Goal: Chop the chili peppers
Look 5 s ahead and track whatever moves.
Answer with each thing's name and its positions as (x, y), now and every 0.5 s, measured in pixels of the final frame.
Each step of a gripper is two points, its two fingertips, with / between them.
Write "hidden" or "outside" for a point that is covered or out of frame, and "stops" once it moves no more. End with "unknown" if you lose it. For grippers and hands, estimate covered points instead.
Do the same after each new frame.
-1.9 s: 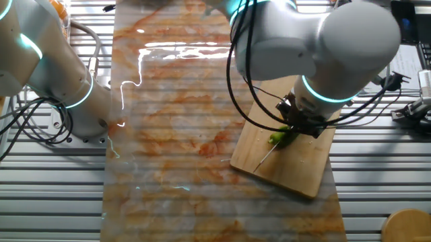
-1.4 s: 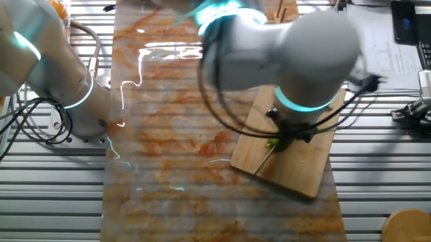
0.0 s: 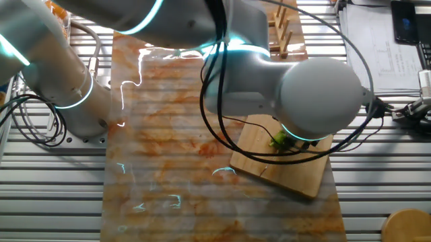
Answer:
gripper: (295, 129)/(295, 129) (295, 128)/(295, 128) (293, 130)/(294, 130) (289, 128)/(295, 133) (285, 132)/(291, 136) (281, 140)/(287, 144) (283, 142)/(289, 146) (284, 143)/(285, 144) stops

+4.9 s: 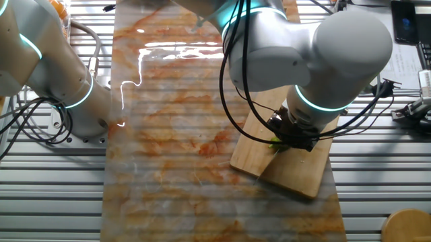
steel kitchen knife: (288, 140) (288, 140) (290, 134) (291, 132) (290, 130) (290, 128) (293, 124) (294, 120) (289, 124) (288, 128) (293, 121)
large green chili pepper piece: (283, 139) (283, 139) (283, 136) (284, 136) (283, 135) (283, 133) (286, 130) (288, 128) (282, 131) (280, 134) (285, 128)
thin green chili pepper slice: (289, 141) (289, 141) (289, 140) (290, 139) (289, 138) (289, 136) (291, 133) (293, 131) (288, 134) (286, 136) (291, 132)
gripper: (284, 143)/(285, 144) (284, 143)/(285, 144) (289, 133)/(289, 133) (290, 133)/(291, 134) (290, 132)/(291, 132) (290, 130)/(290, 130) (293, 126)/(293, 126) (295, 122)/(295, 122) (287, 126)/(288, 126) (287, 129)/(287, 129) (292, 123)/(293, 123)

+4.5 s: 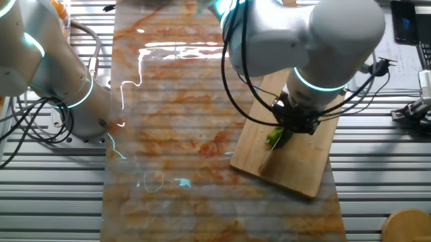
steel kitchen knife: (288, 128) (293, 121) (293, 125) (296, 123) (300, 117) (304, 113) (298, 119) (293, 125) (290, 128) (288, 131) (287, 133)
large green chili pepper piece: (280, 134) (285, 128) (286, 131) (288, 129) (291, 125) (294, 121) (290, 126) (286, 131) (282, 136) (279, 140) (278, 142)
thin green chili pepper slice: (286, 136) (291, 132) (292, 134) (294, 132) (297, 128) (300, 124) (296, 129) (292, 134) (288, 138) (285, 143) (284, 145)
gripper: (287, 129)/(287, 129) (292, 123)/(293, 123) (295, 124)/(295, 124) (286, 131)/(287, 131) (293, 125)/(294, 125) (302, 116)/(302, 117) (296, 123)/(296, 123) (292, 126)/(293, 126) (292, 127)/(292, 127) (286, 136)/(287, 136) (282, 140)/(283, 140)

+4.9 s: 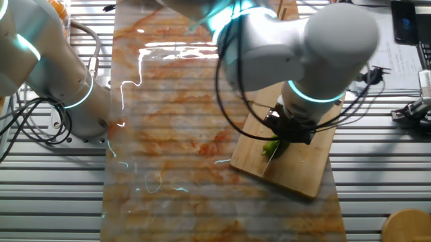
steel kitchen knife: (286, 134) (290, 130) (293, 126) (294, 126) (291, 131) (291, 128) stops
large green chili pepper piece: (277, 143) (281, 138) (285, 133) stops
thin green chili pepper slice: (283, 146) (287, 141) (291, 136) stops
gripper: (283, 139)/(283, 139) (287, 135)/(287, 135) (294, 126)/(295, 126) (294, 125)/(294, 125) (292, 127)/(292, 127) (293, 125)/(293, 125) (293, 125)/(293, 126) (292, 126)/(293, 126) (291, 126)/(294, 127) (292, 127)/(293, 127) (290, 127)/(290, 128)

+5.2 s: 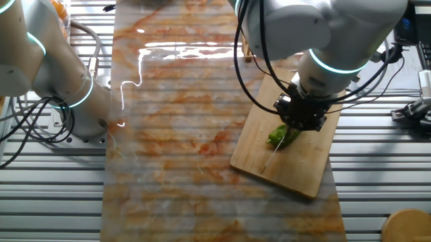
steel kitchen knife: (292, 128) (290, 131) (289, 133) (293, 132) (299, 125) (301, 122) (290, 130) (290, 134) (290, 133) (294, 129) (302, 124)
large green chili pepper piece: (284, 134) (282, 135) (281, 135) (283, 132) (289, 127) (291, 124) (281, 131) (277, 133) (278, 132) (279, 131) (279, 129)
thin green chili pepper slice: (291, 137) (289, 138) (289, 138) (291, 135) (297, 130) (300, 127) (291, 134) (291, 137) (293, 137) stops
gripper: (290, 129)/(290, 129) (288, 134)/(288, 134) (285, 137)/(286, 137) (289, 134)/(289, 134) (295, 126)/(296, 126) (299, 124)/(299, 124) (288, 133)/(289, 133) (284, 139)/(285, 139) (287, 136)/(287, 136) (291, 131)/(291, 132) (300, 127)/(300, 127)

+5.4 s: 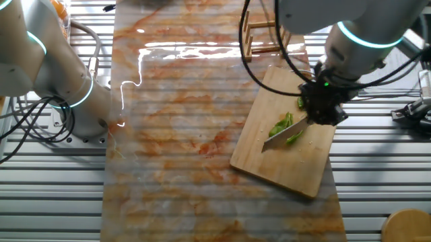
steel kitchen knife: (310, 121) (320, 118) (329, 116) (327, 116) (326, 117) (322, 118) (318, 120) (312, 124) (312, 124) (305, 121) (301, 118)
large green chili pepper piece: (280, 128) (280, 129) (279, 130) (279, 130) (279, 130) (277, 130) (274, 131) (270, 131) stops
gripper: (307, 123)/(308, 123) (321, 118)/(321, 118) (328, 118)/(328, 118) (326, 121)/(326, 122) (324, 120)/(323, 121) (317, 122)/(317, 122) (317, 122)/(316, 122) (310, 127)/(310, 127) (311, 128)/(311, 128) (302, 124)/(302, 125) (300, 121)/(300, 121)

